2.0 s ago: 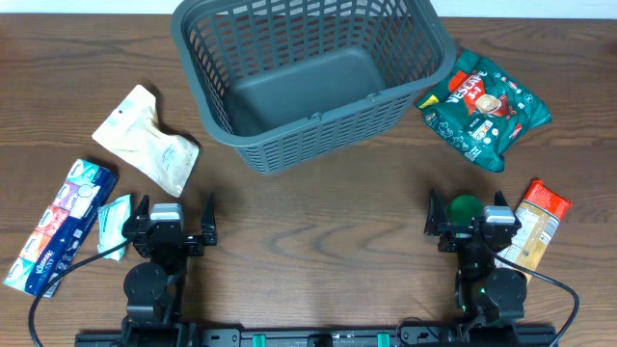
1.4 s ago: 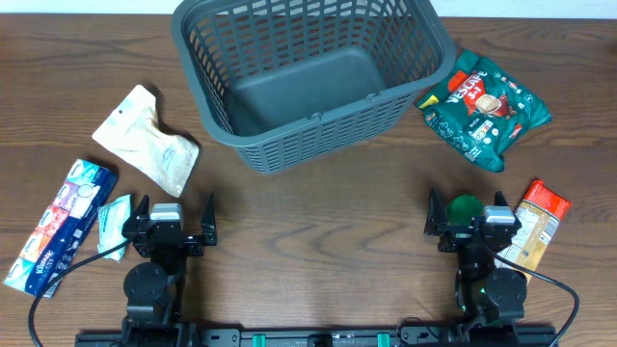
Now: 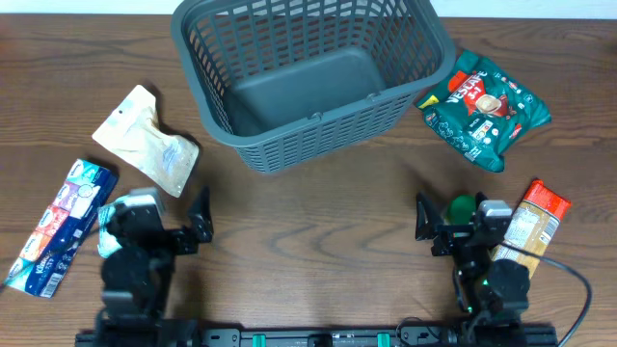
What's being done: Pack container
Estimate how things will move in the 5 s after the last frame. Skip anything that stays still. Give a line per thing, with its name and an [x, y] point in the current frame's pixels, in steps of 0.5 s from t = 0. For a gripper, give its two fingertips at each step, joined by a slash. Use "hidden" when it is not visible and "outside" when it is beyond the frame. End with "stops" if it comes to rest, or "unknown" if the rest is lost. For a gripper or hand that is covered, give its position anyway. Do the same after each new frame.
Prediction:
grey plastic basket: [312, 77] [312, 77] [312, 77] [312, 77] [312, 77] [312, 77] [312, 77] [313, 77] [314, 76] [319, 74] [326, 74]
robot's left gripper: [143, 194]/[196, 189] [144, 142]/[204, 137] [143, 142]/[201, 138] [183, 85]/[184, 85] [231, 142]/[232, 142] [259, 165]/[260, 165] [273, 168]/[274, 169] [280, 168]/[281, 168] [280, 156]/[281, 156] [268, 140]/[269, 140] [260, 131]/[261, 131]
robot's right gripper: [426, 195]/[473, 194] [414, 173]/[463, 174] [418, 167]/[438, 169] [453, 122]/[453, 122] [457, 44]/[457, 44] [421, 36]/[421, 36] [417, 47]/[417, 47] [413, 58]/[413, 58] [414, 67]/[414, 67] [414, 72]/[414, 72] [413, 85]/[413, 85]

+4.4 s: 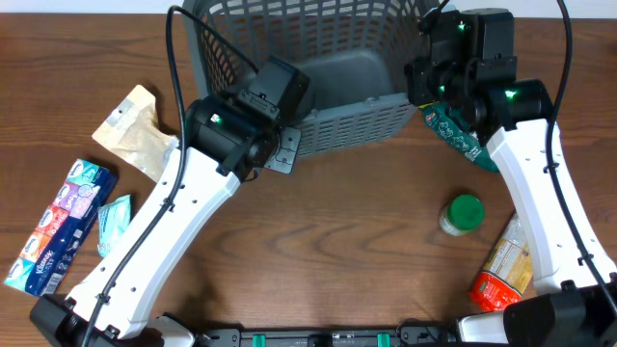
grey plastic basket: [318, 74] [325, 74] [331, 73] [336, 73] [336, 73] [336, 73] [336, 73] [333, 73] [323, 72] [317, 72] [317, 72]
robot's left gripper: [270, 143]/[271, 143] [260, 131]/[261, 131] [255, 130]/[261, 132] [155, 134]/[210, 141] [66, 149]/[128, 135] [81, 140]/[140, 130] stops
robot's right gripper: [414, 70]/[414, 70] [413, 85]/[413, 85] [409, 75]/[417, 74] [458, 10]/[493, 9] [573, 52]/[573, 52] [499, 73]/[499, 73] [472, 66]/[472, 66] [457, 61]/[457, 61] [446, 59]/[447, 59] [476, 71]/[524, 85] [596, 55]/outside

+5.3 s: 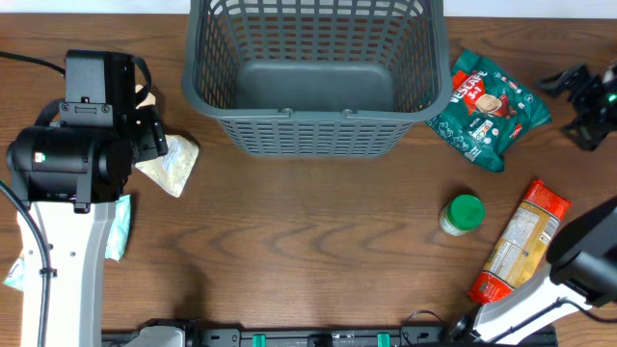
green Nescafe bag: [484, 109] [484, 109] [479, 107] [479, 108] [490, 89] [478, 33] [352, 56] [317, 70] [328, 78] [337, 87] [337, 87]
robot's left gripper: [82, 140]/[141, 130] [82, 140]/[141, 129] [83, 140]/[141, 130] [84, 140]/[142, 130] [84, 140]/[142, 130] [84, 140]/[142, 130] [86, 144]/[144, 134] [88, 144]/[146, 134] [90, 144]/[147, 134] [90, 144]/[147, 134] [75, 155]/[135, 141]
robot's right gripper: [537, 89]/[559, 126] [498, 114]/[518, 144] [479, 118]/[505, 141] [479, 125]/[480, 126] [558, 72]/[559, 73] [459, 29]/[461, 28] [356, 48]/[357, 46] [344, 87]/[345, 86] [328, 46]/[365, 3] [501, 52]/[566, 69] [495, 139]/[553, 166]

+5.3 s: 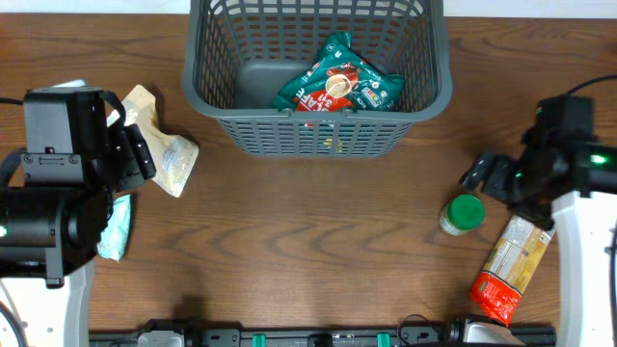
green-lidded jar: [462, 215] [462, 215] [462, 215] [462, 215] [462, 215] [464, 211] [487, 150] [470, 38] [335, 46] [278, 98] [251, 111]
robot's right gripper: [468, 185]/[518, 212] [446, 210]/[487, 237] [443, 203]/[482, 229] [445, 200]/[484, 226] [443, 206]/[477, 228] [448, 208]/[471, 224] [476, 140]/[503, 156] [453, 19]/[494, 13] [310, 66]/[331, 40] [286, 95]/[311, 58] [437, 18]/[488, 15]

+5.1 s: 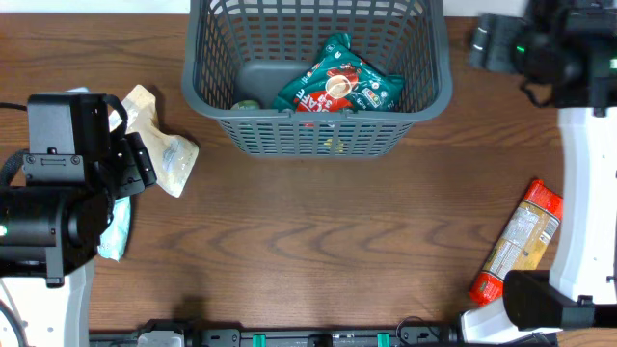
red-ended spaghetti packet: [521, 251] [521, 251] [521, 251] [520, 251] [518, 247] [517, 211] [460, 143] [367, 67] [327, 55] [330, 84] [333, 95]
robot's right gripper: [485, 45]/[543, 56] [567, 138]/[615, 182] [524, 210]/[562, 249] [503, 228]/[538, 265] [501, 234]/[531, 268] [512, 228]/[513, 229] [510, 52]/[512, 52] [368, 21]/[369, 18] [333, 53]/[334, 51] [317, 87]/[339, 46] outside

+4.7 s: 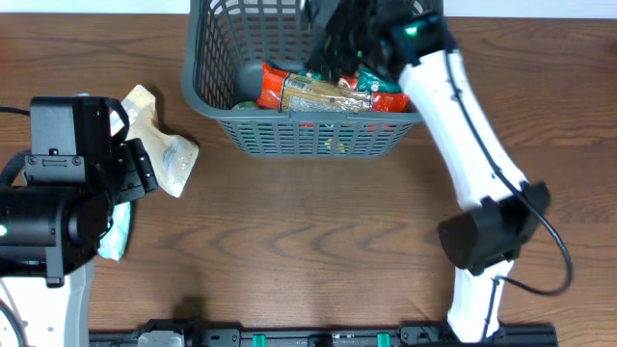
cream-coloured pouch: [147, 141] [147, 141] [147, 141] [147, 141] [151, 141] [125, 104] [163, 61] [255, 31] [291, 31] [288, 52] [286, 64]
robot's left gripper: [68, 178]/[131, 161] [77, 166]/[127, 124] [116, 149]/[148, 111] [137, 158]/[167, 125] [152, 158]/[170, 139] [142, 114]/[144, 112] [144, 45]/[147, 45] [266, 16]/[267, 18] [275, 61]/[277, 65] outside/[257, 32] [53, 123]/[125, 122]
robot's right gripper: [312, 48]/[344, 5] [520, 27]/[582, 48] [517, 87]/[567, 113] [515, 88]/[564, 113] [515, 91]/[564, 116] [515, 94]/[567, 116] [515, 96]/[567, 116] [514, 99]/[566, 119] [512, 105]/[564, 125] stops

